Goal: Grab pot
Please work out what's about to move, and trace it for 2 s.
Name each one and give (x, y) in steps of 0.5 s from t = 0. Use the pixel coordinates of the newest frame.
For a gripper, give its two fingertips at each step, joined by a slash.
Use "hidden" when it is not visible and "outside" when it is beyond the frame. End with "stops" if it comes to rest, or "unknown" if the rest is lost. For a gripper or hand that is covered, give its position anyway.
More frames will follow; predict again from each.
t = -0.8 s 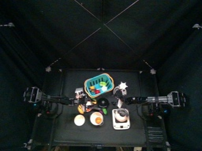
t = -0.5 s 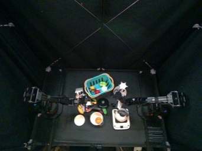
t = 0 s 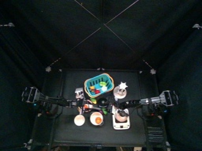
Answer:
left gripper: (89, 104)/(89, 107) (86, 108)/(86, 111) (85, 109)/(84, 112) stops
right gripper: (104, 111)/(105, 107) (100, 116)/(102, 109) (99, 116)/(100, 111) (99, 115)/(100, 111) (98, 115)/(99, 112)

